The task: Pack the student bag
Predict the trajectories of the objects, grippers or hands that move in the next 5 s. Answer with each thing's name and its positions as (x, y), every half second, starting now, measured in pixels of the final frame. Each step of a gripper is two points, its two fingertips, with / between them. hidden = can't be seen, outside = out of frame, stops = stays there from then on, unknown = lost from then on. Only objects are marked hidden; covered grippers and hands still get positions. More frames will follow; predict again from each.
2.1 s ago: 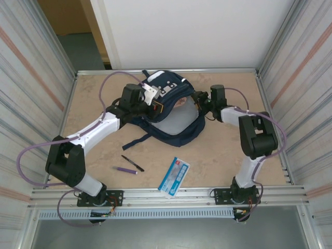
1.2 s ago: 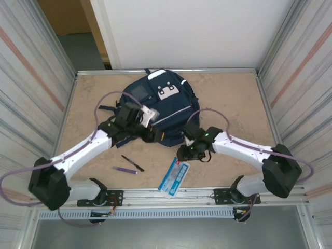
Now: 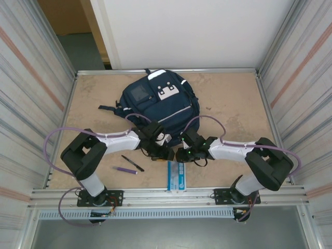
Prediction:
blue and white stationery packet: (176, 174) (175, 174) (172, 174) (171, 171) (169, 155) (170, 118) (173, 101) (177, 97) (193, 93) (208, 100) (211, 108)
left gripper: (173, 155)/(167, 160) (165, 170)/(157, 176) (169, 176)/(162, 181) (170, 174)/(163, 178) (167, 157)/(165, 160) (169, 124)/(168, 127) (170, 109)/(168, 114) (172, 105)/(167, 114) (170, 106)/(170, 109) (173, 117)/(169, 121) (170, 113)/(166, 117)
right gripper: (176, 157)/(178, 160) (175, 155)/(177, 159) (173, 155)/(176, 158) (175, 153)/(176, 157) (177, 145)/(179, 151) (183, 127)/(191, 136) (185, 114)/(193, 123) (186, 105)/(188, 111) (199, 100)/(197, 103) (213, 105)/(211, 108) (216, 111)/(215, 114)

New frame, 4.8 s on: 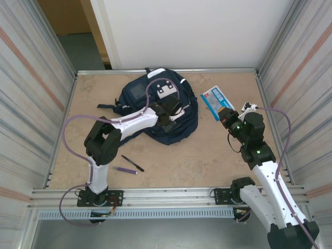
navy blue backpack: (159, 106) (162, 106) (165, 111) (166, 112) (166, 112) (166, 112) (166, 112) (166, 112) (167, 112) stops
blue and white stationery packet: (217, 103) (202, 115) (179, 115) hidden hidden (160, 119) hidden hidden hidden hidden hidden
left gripper: (175, 124)/(169, 129) (162, 98)/(161, 100) (171, 96)/(170, 99) (172, 96)/(171, 99) (172, 96)/(171, 99) (173, 97)/(172, 99) (173, 102)/(172, 105) (161, 108)/(160, 111) (154, 116)/(148, 120) (153, 121)/(145, 126) (152, 122)/(145, 128)
right gripper: (221, 108)/(219, 111) (210, 115)/(208, 118) (182, 113)/(181, 116) (165, 118)/(165, 122) (166, 118)/(167, 122) (167, 117)/(168, 123) (182, 117)/(182, 122) (194, 117)/(193, 122) (187, 121)/(187, 125) (178, 123)/(178, 128) (175, 122)/(175, 128)

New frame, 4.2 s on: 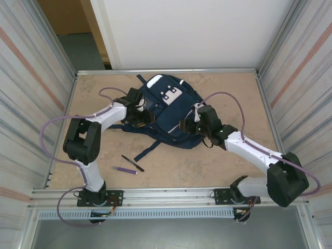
navy blue backpack: (167, 112) (167, 110) (167, 110) (166, 110) (165, 111) (163, 112) (164, 110) (167, 111) (168, 114) (170, 116) (171, 117)
left gripper: (154, 120)/(145, 125) (153, 122)/(145, 127) (153, 123)/(145, 129) (155, 123)/(145, 131) (155, 123)/(143, 134) (146, 122)/(133, 138) (139, 119)/(129, 136) (136, 118)/(128, 132) (136, 119)/(128, 134) (137, 122)/(129, 136) (139, 124)/(131, 137)
right gripper: (180, 123)/(180, 128) (177, 123)/(177, 128) (173, 124)/(173, 129) (168, 127)/(169, 132) (164, 129)/(165, 134) (161, 130)/(162, 134) (156, 130)/(157, 135) (150, 132)/(151, 137) (136, 133)/(138, 138) (128, 136)/(130, 140) (133, 135)/(135, 139)

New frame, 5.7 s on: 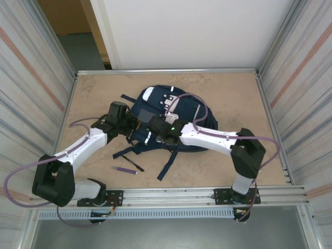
navy blue backpack: (171, 119) (169, 120) (168, 120) (167, 117) (165, 112) (164, 109) stops
left gripper: (140, 124)/(132, 135) (137, 125)/(129, 138) (135, 126)/(128, 139) (135, 117)/(128, 128) (134, 101)/(128, 110) (131, 93)/(122, 105) (148, 116)/(137, 128) (150, 116)/(140, 129) (152, 115)/(142, 129) (150, 121)/(140, 135) (147, 120)/(140, 130)
right gripper: (148, 130)/(150, 134) (165, 135)/(168, 139) (165, 138)/(170, 142) (169, 138)/(173, 142) (176, 137)/(178, 141) (165, 131)/(167, 136) (158, 130)/(159, 134) (155, 131)/(157, 135) (153, 129)/(154, 134) (154, 131)/(156, 136) (166, 133)/(167, 137)

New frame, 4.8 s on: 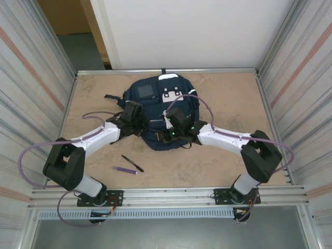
navy blue backpack: (162, 110) (166, 108) (170, 110) (174, 112) stops
left gripper: (148, 123)/(140, 135) (146, 116)/(141, 122) (151, 118)/(143, 126) (155, 119)/(144, 131) (154, 119)/(144, 129) (152, 118)/(144, 126) (150, 117)/(144, 122) (152, 117)/(145, 122) (156, 117)/(146, 123) (156, 116)/(147, 122) (155, 116)/(148, 121)
right gripper: (157, 134)/(159, 139) (179, 130)/(181, 135) (169, 131)/(170, 136) (159, 132)/(160, 136) (166, 130)/(167, 135) (178, 128)/(179, 133) (191, 125)/(192, 131) (186, 128)/(188, 133) (178, 131)/(180, 136) (174, 133)/(177, 137) (173, 134)/(176, 138)

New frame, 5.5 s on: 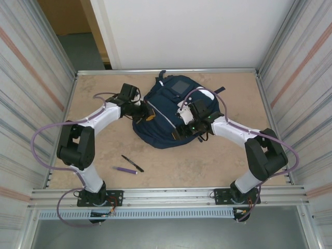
navy blue backpack: (176, 112) (178, 112) (179, 112) (181, 112) (181, 112) (182, 112) (182, 112) (182, 112) (184, 114) (186, 117) (188, 118)
left gripper: (154, 115)/(149, 119) (155, 115)/(150, 120) (156, 116)/(151, 121) (158, 116)/(153, 121) (168, 131)/(165, 136) (173, 141)/(170, 145) (171, 139)/(168, 143) (168, 133)/(166, 138) (169, 132)/(167, 136) (170, 131)/(168, 135) (171, 130)/(169, 134)
right gripper: (173, 134)/(175, 139) (170, 135)/(172, 139) (167, 136)/(169, 140) (164, 136)/(165, 141) (176, 127)/(178, 131) (183, 121)/(184, 126) (183, 121)/(185, 126) (176, 135)/(177, 139) stops

